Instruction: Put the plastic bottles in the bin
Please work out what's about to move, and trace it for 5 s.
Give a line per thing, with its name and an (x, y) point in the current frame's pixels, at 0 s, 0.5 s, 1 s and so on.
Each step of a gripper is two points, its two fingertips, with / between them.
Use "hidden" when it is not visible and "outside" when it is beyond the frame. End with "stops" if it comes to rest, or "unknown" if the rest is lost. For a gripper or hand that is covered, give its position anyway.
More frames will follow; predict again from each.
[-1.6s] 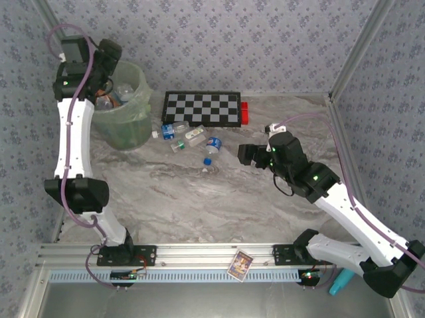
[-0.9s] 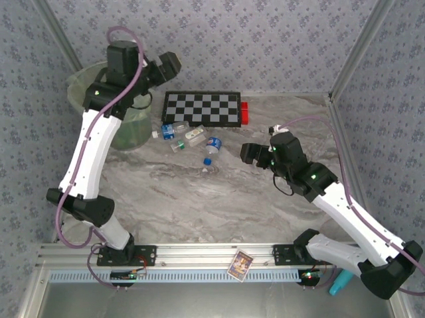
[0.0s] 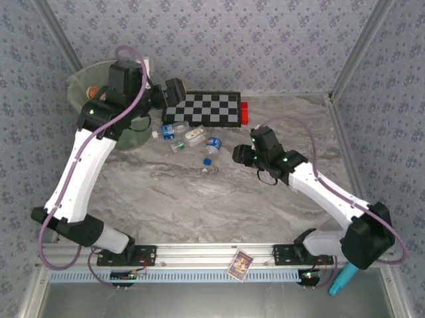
Pepsi bottle with blue cap: (212, 150) (212, 150) (212, 150) (214, 148) (214, 144) (206, 138) (199, 131) (195, 133) (179, 122) (139, 105) (114, 90)
robot's left gripper: (152, 95)/(178, 88) (136, 110)/(163, 103) (128, 121)/(156, 114) (131, 123)/(159, 117) (142, 128)/(165, 118) (175, 119)/(189, 108) (188, 123)/(201, 115) (193, 124)/(203, 119) (181, 118)/(191, 112) (128, 99)/(135, 88) (81, 92)/(81, 75)
robot's right gripper: (237, 153)/(248, 156) (212, 155)/(227, 158) (205, 159)/(218, 162) (214, 162)/(220, 163) (220, 157)/(227, 157) (213, 146)/(219, 145) (202, 151)/(208, 148) (199, 151)/(205, 148) (194, 150)/(217, 140) (216, 134)/(240, 128) (225, 133)/(248, 128)

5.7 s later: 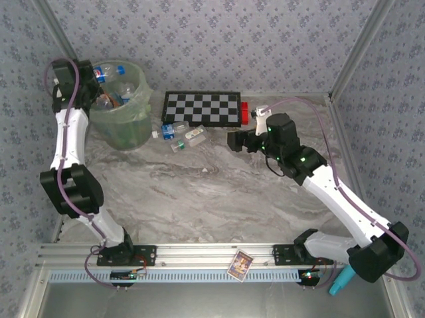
Pepsi bottle with blue cap: (105, 72) (107, 79) (108, 88) (111, 92) stops
robot's left gripper: (95, 82)/(88, 67) (97, 85)/(84, 59) (89, 85)/(84, 56) (112, 116)/(124, 94) (147, 148)/(168, 139) (161, 158)/(184, 154) (174, 142)/(196, 141) (171, 141)/(192, 143) (181, 152)/(200, 155) (185, 153)/(195, 155) (185, 157)/(192, 159)
robot's right gripper: (230, 133)/(254, 128) (236, 139)/(261, 134) (221, 146)/(246, 141) (205, 142)/(229, 144) (202, 140)/(227, 143) (237, 148)/(261, 150) (257, 156)/(281, 157) (258, 158)/(282, 159) (255, 157)/(279, 158) stops

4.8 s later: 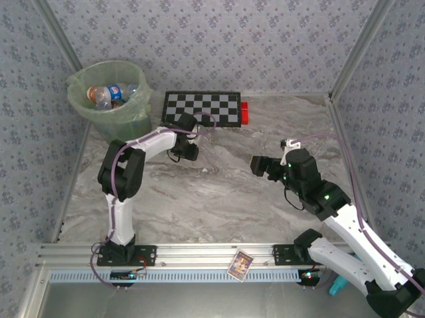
clear bottle with green neck band: (191, 137) (179, 122) (146, 88) (110, 70) (104, 71) (109, 75) (113, 78) stops
robot's left gripper: (185, 155)/(192, 157) (184, 147)/(192, 149) (152, 113)/(161, 110) (116, 93)/(122, 86) (113, 82)/(116, 73) (121, 81)/(122, 70) (116, 78)/(118, 56) (123, 82)/(132, 57) (163, 96)/(190, 90) (172, 114)/(196, 120) (164, 118)/(186, 122)
robot's right gripper: (256, 158)/(279, 160) (256, 157)/(279, 160) (250, 154)/(273, 157) (238, 153)/(260, 152) (227, 154)/(248, 147) (237, 154)/(259, 147) (238, 156)/(260, 150) (230, 156)/(253, 149) (234, 151)/(256, 144) (247, 152)/(270, 146) (256, 158)/(280, 153)

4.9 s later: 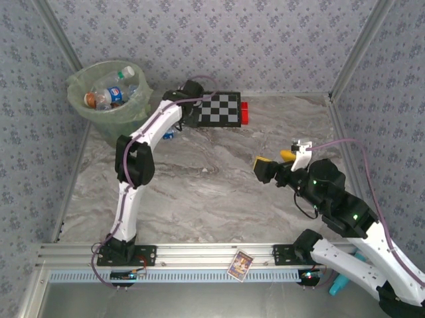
blue-label bottle with white cap: (172, 130) (172, 130) (174, 133) (179, 137) (183, 141) (188, 147) (196, 152) (198, 154) (197, 143) (175, 113) (115, 77)
robot's left gripper: (166, 118)/(188, 122) (165, 126)/(187, 127) (170, 131)/(191, 132) (185, 153)/(207, 155) (171, 131)/(192, 134) (174, 147)/(194, 152) (176, 164)/(193, 169) (181, 171)/(185, 172) (182, 165)/(186, 166) (170, 138)/(175, 138) (114, 109)/(118, 106)
robot's right gripper: (256, 157)/(279, 153) (258, 159)/(281, 155) (255, 159)/(279, 155) (250, 155)/(274, 151) (248, 155)/(272, 151) (248, 155)/(272, 151) (246, 155)/(270, 151) (242, 155)/(266, 151) (238, 156)/(261, 152) (233, 156)/(256, 151) (215, 155)/(237, 145)

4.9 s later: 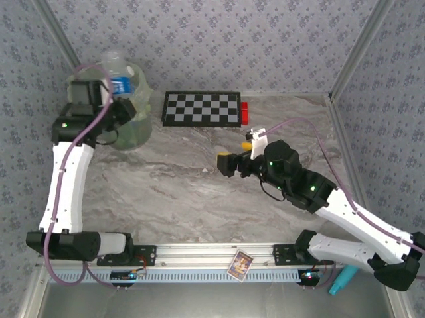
blue-label bottle with white cap: (118, 78) (101, 73) (83, 68) (85, 74) (88, 81) (88, 86) (88, 90) (88, 91) (91, 92) stops
robot's left gripper: (127, 112)/(131, 110) (102, 107)/(104, 102) (92, 90)/(95, 86) (89, 105)/(94, 102) (77, 108)/(96, 99) (72, 98)/(99, 85) (62, 85)/(86, 68) (64, 83)/(84, 66) (84, 82)/(104, 66) (88, 80)/(108, 65) (77, 75)/(97, 59)
robot's right gripper: (219, 154)/(242, 145) (211, 158)/(233, 146) (221, 160)/(243, 149) (225, 162)/(248, 152) (231, 159)/(253, 150) (232, 161)/(253, 153) (238, 161)/(260, 154) (240, 162)/(262, 156) stops

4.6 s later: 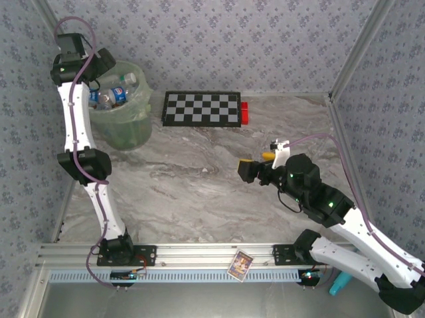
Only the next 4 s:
robot's left gripper: (86, 76)/(106, 61) (77, 77)/(96, 61) (85, 81)/(104, 66) (87, 65)/(110, 49) (118, 117)/(144, 106) (114, 167)/(137, 156) (111, 161)/(135, 156) (120, 154)/(143, 152) (120, 155)/(142, 152)
robot's right gripper: (240, 160)/(262, 155) (241, 161)/(263, 156) (242, 162)/(264, 157) (246, 159)/(269, 156) (259, 150)/(284, 151) (279, 161)/(305, 162) (291, 165)/(315, 168) (282, 157)/(305, 157) (283, 149)/(305, 150)

